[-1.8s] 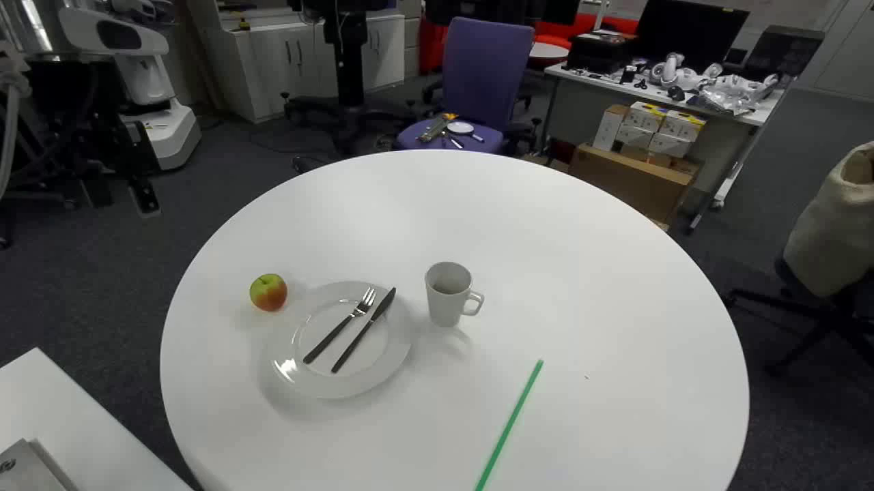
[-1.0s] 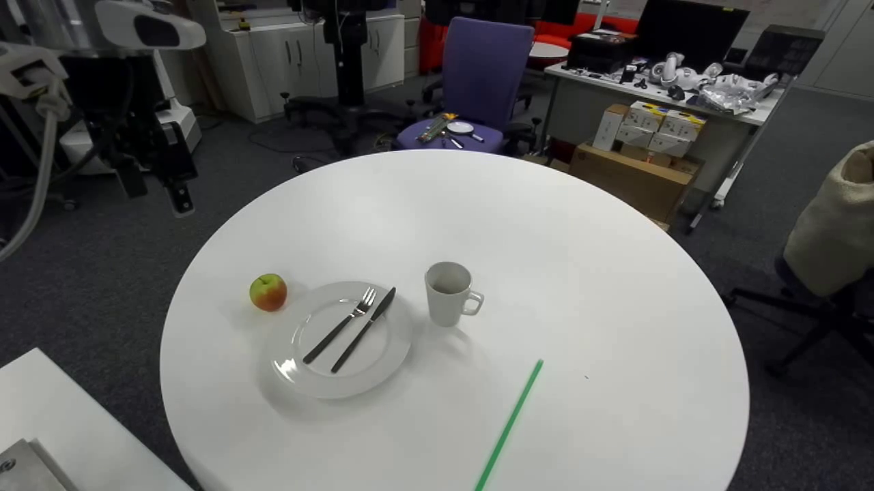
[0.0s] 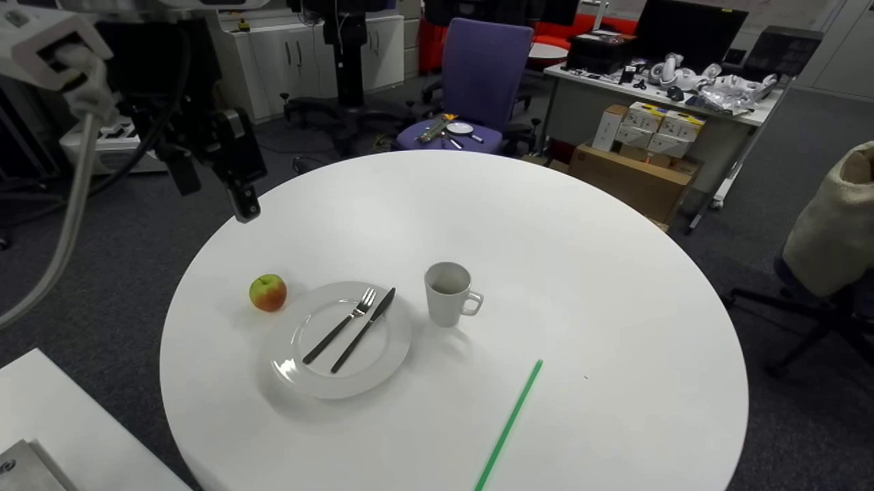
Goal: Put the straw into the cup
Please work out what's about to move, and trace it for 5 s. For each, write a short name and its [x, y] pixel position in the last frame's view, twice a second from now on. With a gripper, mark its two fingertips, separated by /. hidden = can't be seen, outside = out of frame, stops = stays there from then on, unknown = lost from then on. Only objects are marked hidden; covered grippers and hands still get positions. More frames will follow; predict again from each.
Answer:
gripper: [253, 218]/[197, 194] [292, 208]/[237, 185] [413, 219]/[358, 189] [489, 270]/[436, 235] [547, 340]/[493, 299] [558, 370]/[505, 324] [555, 368]/[502, 324] [531, 381]/[484, 346] [519, 407]/[474, 377] [535, 413]/[485, 383] [540, 423]/[490, 391]

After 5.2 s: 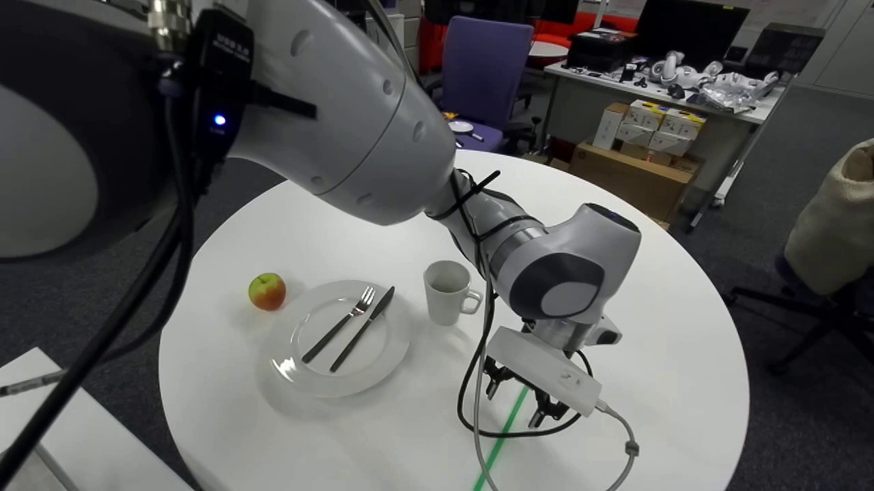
green straw: [509, 426] [509, 424] [516, 397] [565, 332] [555, 285] [542, 239] [522, 222] [505, 224] [489, 239] [479, 248] [483, 249]
gripper: [532, 426]/[492, 400] [521, 417]/[510, 410] [523, 394]/[523, 393] [563, 337]/[563, 337] [573, 279]/[573, 278] [543, 238]/[542, 238] [522, 222]/[521, 222] [505, 223]/[505, 222] [491, 237]/[491, 237] [478, 247]/[478, 247] [488, 247]/[488, 247]

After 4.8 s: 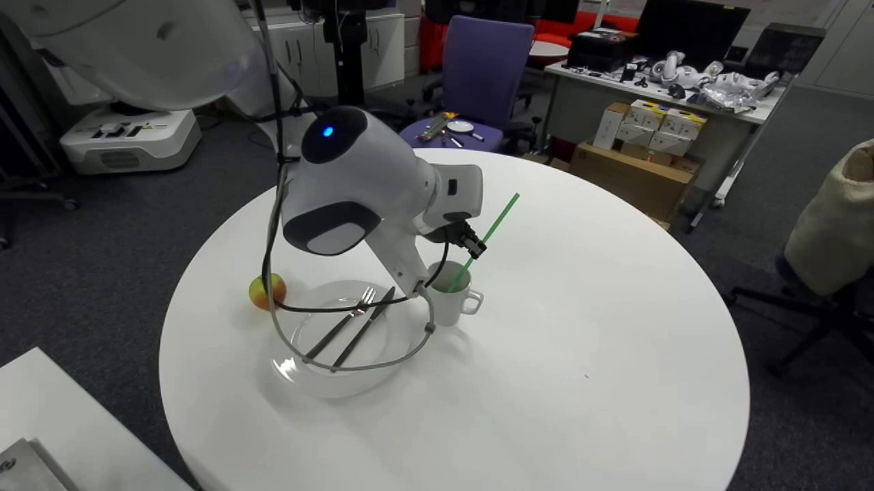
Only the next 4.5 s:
green straw: [478, 250] [490, 249] [483, 265] [476, 266] [475, 271] [475, 274] [473, 279] [463, 283] [455, 281] [452, 280]
gripper: [480, 249]/[480, 249] [494, 246]/[494, 246] [488, 262]/[487, 262] [478, 266]/[478, 265] [484, 271]/[470, 259] [495, 261]/[467, 234] [512, 242]/[483, 210] [485, 278]/[462, 237] [454, 301]/[436, 254] [464, 276]/[443, 227]

